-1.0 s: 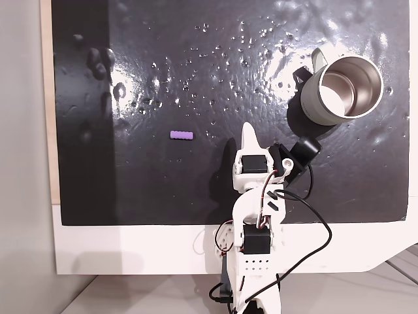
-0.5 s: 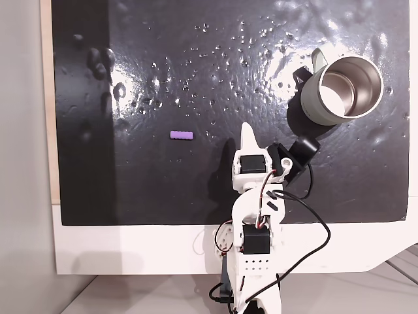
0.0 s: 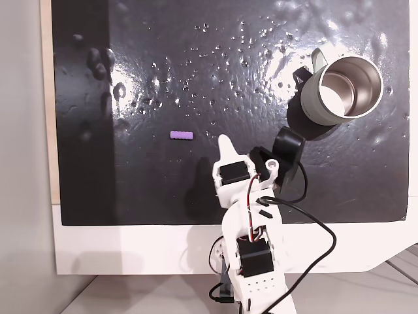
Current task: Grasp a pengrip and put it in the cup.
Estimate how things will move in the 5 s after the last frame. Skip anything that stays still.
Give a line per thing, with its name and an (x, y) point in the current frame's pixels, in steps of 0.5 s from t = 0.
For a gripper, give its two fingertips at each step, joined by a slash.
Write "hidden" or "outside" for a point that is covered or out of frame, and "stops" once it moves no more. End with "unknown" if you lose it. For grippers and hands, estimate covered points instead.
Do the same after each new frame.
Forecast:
purple pen grip: (182, 135) (182, 135) hidden hidden hidden hidden hidden hidden hidden (326, 105) (350, 88)
gripper: (226, 137)/(226, 137) (193, 138)/(193, 130) (173, 145)/(177, 122) (182, 150)/(187, 130) (183, 146)/(189, 129) (181, 142)/(185, 129) (180, 141)/(180, 140) (162, 123)/(162, 122) (212, 112)/(212, 111) (314, 107)/(314, 106) (350, 86)/(351, 85)

